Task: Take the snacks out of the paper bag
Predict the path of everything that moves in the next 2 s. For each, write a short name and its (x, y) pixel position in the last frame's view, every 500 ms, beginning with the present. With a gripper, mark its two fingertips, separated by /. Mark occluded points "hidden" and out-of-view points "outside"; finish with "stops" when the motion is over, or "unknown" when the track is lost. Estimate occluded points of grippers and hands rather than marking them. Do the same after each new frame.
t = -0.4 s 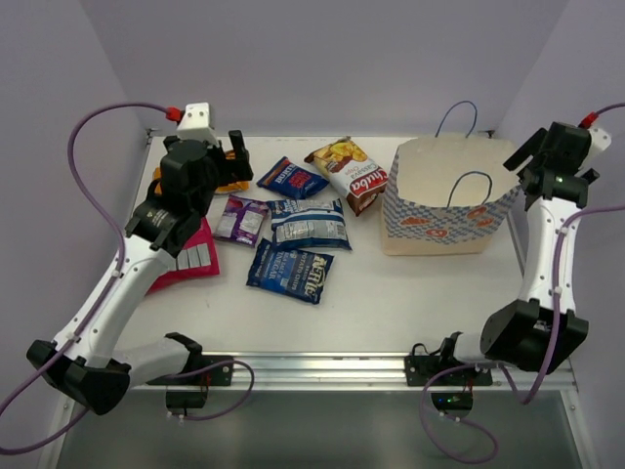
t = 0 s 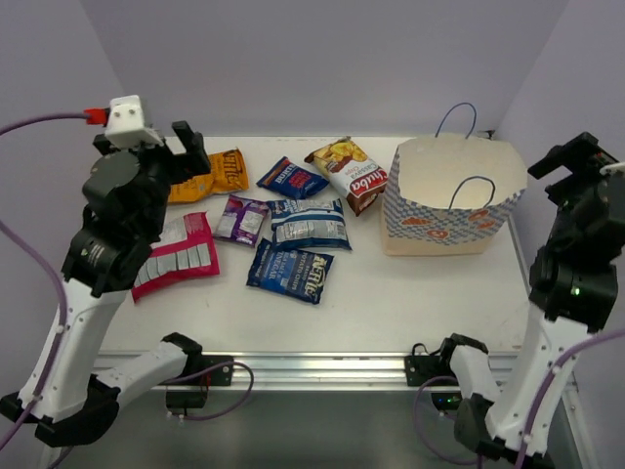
robot's left gripper: (150, 141)/(198, 134) (86, 165)/(140, 157) (94, 184)/(148, 179) (107, 182)/(159, 178) (110, 182)/(162, 178)
robot's right gripper: (558, 146)/(602, 178) (509, 192)/(564, 198) (503, 209)/(558, 209) stops

